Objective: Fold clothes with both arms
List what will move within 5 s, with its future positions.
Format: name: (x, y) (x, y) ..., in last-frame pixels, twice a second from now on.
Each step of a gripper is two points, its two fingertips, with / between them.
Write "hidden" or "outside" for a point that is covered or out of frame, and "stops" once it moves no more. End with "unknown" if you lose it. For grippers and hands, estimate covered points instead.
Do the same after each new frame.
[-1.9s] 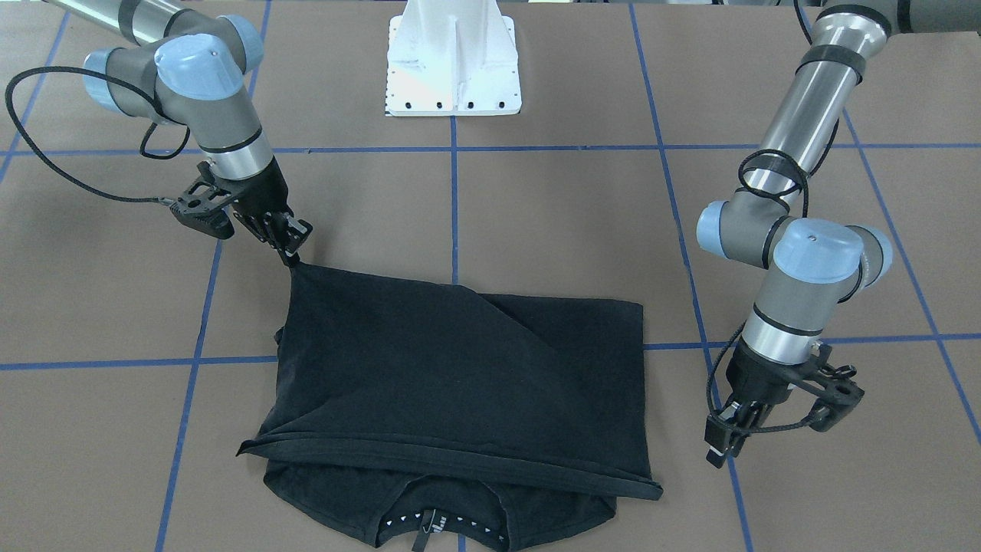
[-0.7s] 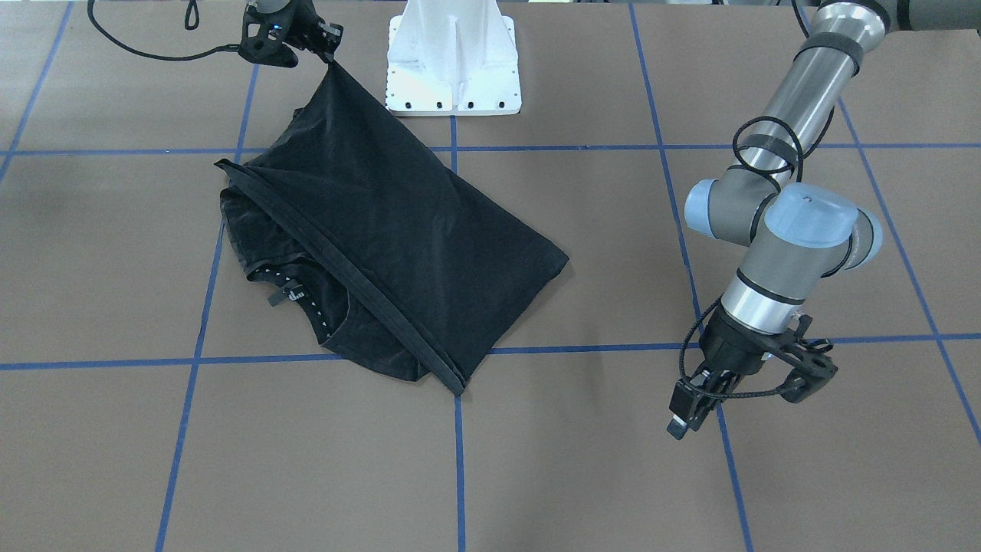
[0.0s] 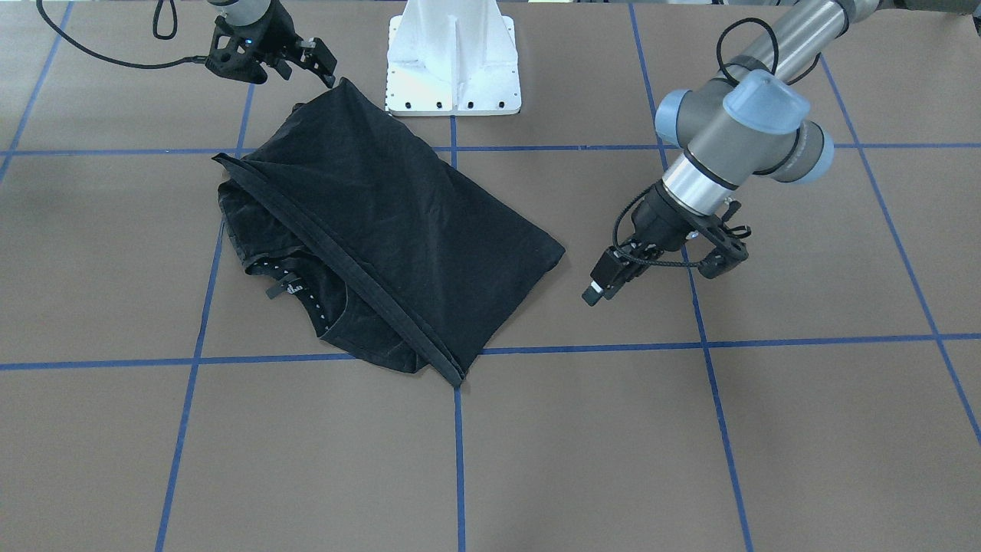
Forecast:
black T-shirt: (376, 235) (376, 235) (376, 235) (376, 235) (383, 245) (411, 282) (438, 319) (444, 331) (450, 344) (455, 354) (455, 354)
robot's left gripper: (604, 299)/(589, 305) (565, 244)/(547, 251) (562, 242)/(544, 250) (563, 248)/(547, 255) (555, 252)/(554, 252) (564, 287)/(563, 287) (583, 420)/(582, 420) (568, 492)/(566, 493) (603, 457)/(559, 461) (648, 388)/(606, 385) (660, 370)/(618, 365)
robot's right gripper: (332, 86)/(294, 79) (351, 142)/(309, 134) (360, 166)/(317, 156) (360, 169)/(318, 159) (361, 170)/(319, 160) (363, 173)/(321, 163) (356, 180)/(315, 170) (349, 202)/(308, 191) (368, 209)/(323, 199) (398, 178)/(349, 183) (396, 187)/(353, 200)

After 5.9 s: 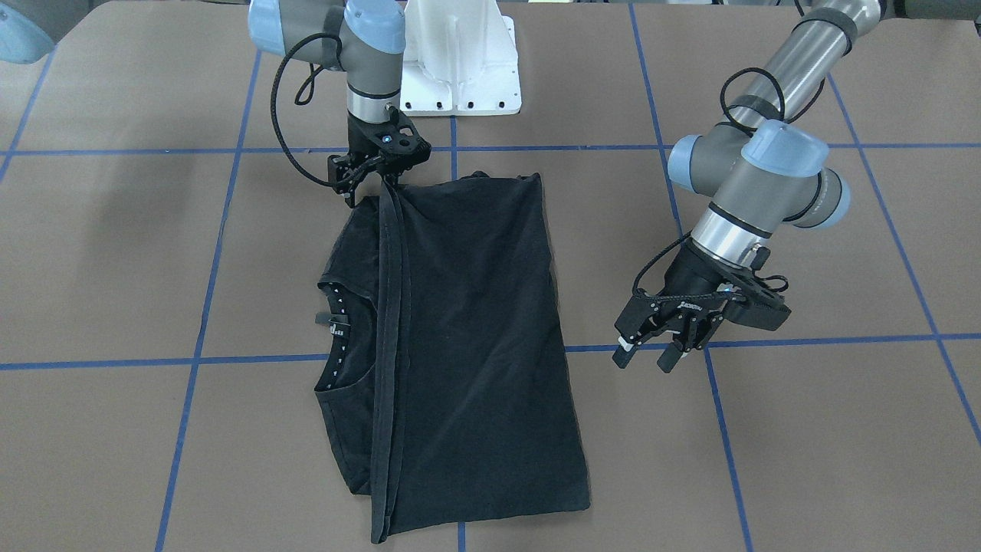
robot's right gripper: (390, 192)/(351, 207) (369, 202)/(329, 216) (355, 199)/(313, 211) (372, 192)/(328, 203) (391, 213)/(347, 224) (397, 227)/(354, 237) (397, 231)/(354, 241) (401, 231)/(358, 241) (400, 233)/(357, 243) (392, 233)/(350, 243) (363, 237)/(320, 248)

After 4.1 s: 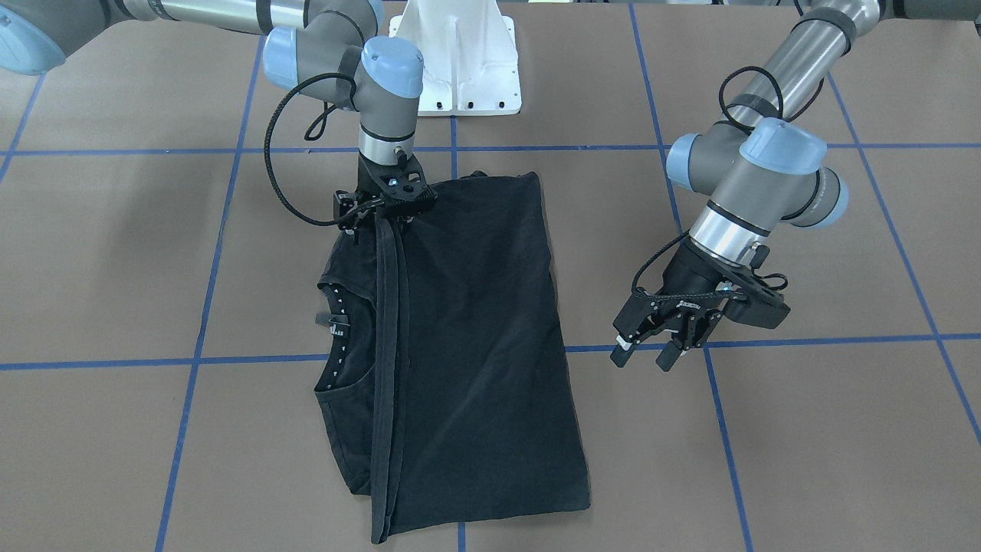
robot's right gripper: (398, 233)/(356, 243) (387, 234)/(345, 245) (350, 235)/(307, 247) (353, 229)/(309, 241) (406, 248)/(362, 259) (404, 257)/(361, 267) (390, 262)/(347, 272) (335, 276)/(290, 289) (356, 277)/(310, 291) (404, 287)/(357, 299) (397, 291)/(350, 302)

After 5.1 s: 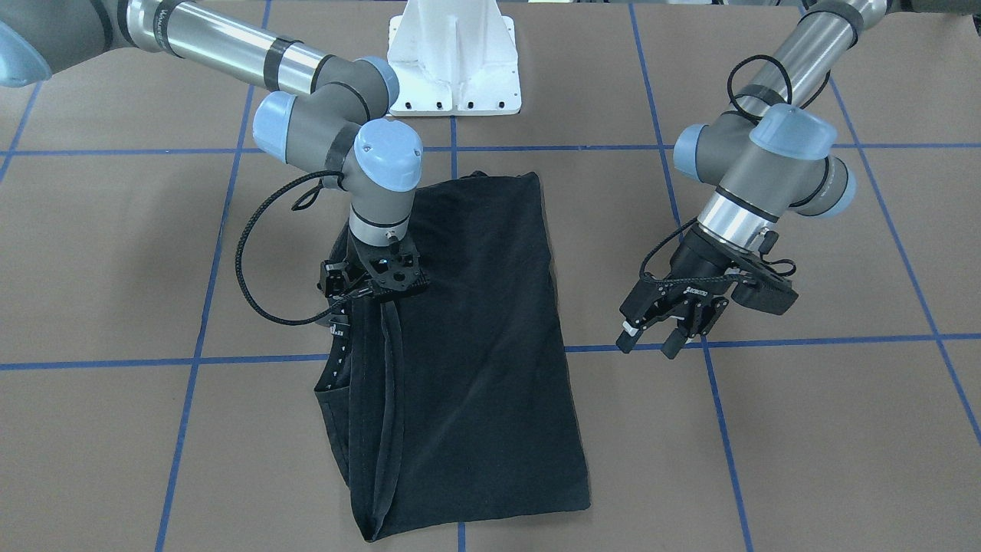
black T-shirt: (455, 354) (435, 360) stops
robot's left gripper: (664, 356)/(623, 350) (665, 355)/(623, 349) (666, 355)/(624, 349) (666, 350)/(625, 343) (661, 344)/(620, 336) (658, 343)/(617, 334) stops
robot's right gripper: (389, 292)/(343, 304) (340, 309)/(293, 322) (315, 315)/(265, 330) (348, 313)/(293, 326) (361, 269)/(311, 258) (341, 251)/(308, 231) (345, 237)/(317, 218) (340, 231)/(313, 213) (335, 228)/(313, 213) (328, 221)/(326, 219) (330, 214)/(328, 213)

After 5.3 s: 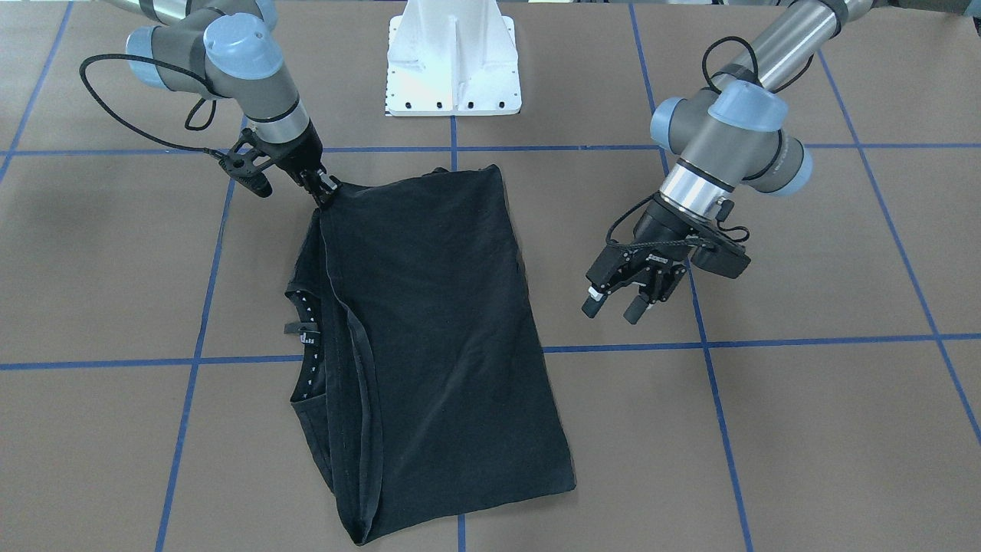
black T-shirt: (428, 353) (419, 335) (412, 322) (411, 320) (411, 320) (411, 320) (411, 320) (411, 320) (411, 320) (408, 304) (405, 294)
robot's left gripper: (629, 323)/(590, 316) (557, 230)/(524, 229) (526, 167)/(499, 171) (512, 144)/(486, 148) (505, 144)/(485, 147) (502, 145)/(482, 148) (499, 147)/(481, 149) (498, 151)/(482, 154) (489, 154)/(489, 154) (482, 134)/(481, 134) (482, 102)/(481, 102)
robot's right gripper: (327, 208)/(326, 207) (325, 179)/(323, 178) (326, 172)/(325, 171) (329, 172)/(327, 171) (329, 171)/(328, 170) (328, 172)/(327, 171) (328, 172)/(326, 171) (327, 172)/(325, 171) (327, 172)/(325, 171) (328, 167)/(326, 166) (308, 141)/(306, 140)

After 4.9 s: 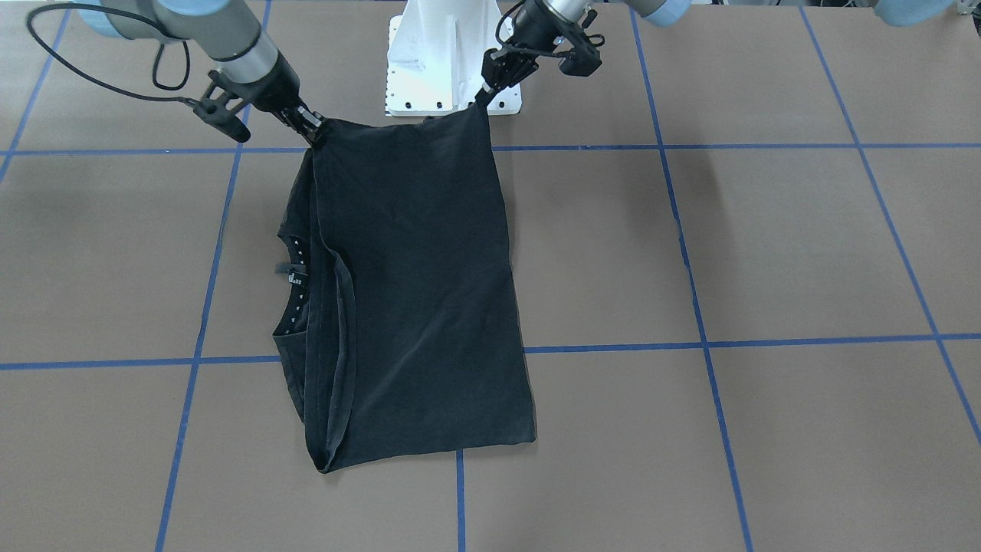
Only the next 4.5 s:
black T-shirt: (406, 291) (402, 302) (401, 323) (401, 350) stops
robot's left gripper: (479, 105)/(479, 105) (500, 130)/(500, 130) (526, 229)/(525, 229) (532, 323)/(532, 323) (578, 406)/(563, 417) (619, 410)/(584, 432) (670, 357)/(622, 356) (799, 314)/(743, 295) (951, 267)/(892, 243) (978, 217)/(921, 198)
robot's right gripper: (319, 146)/(317, 145) (282, 164)/(280, 163) (294, 268)/(293, 266) (301, 349)/(299, 347) (320, 440)/(296, 423) (295, 471)/(243, 440) (160, 453)/(100, 443) outside outside outside

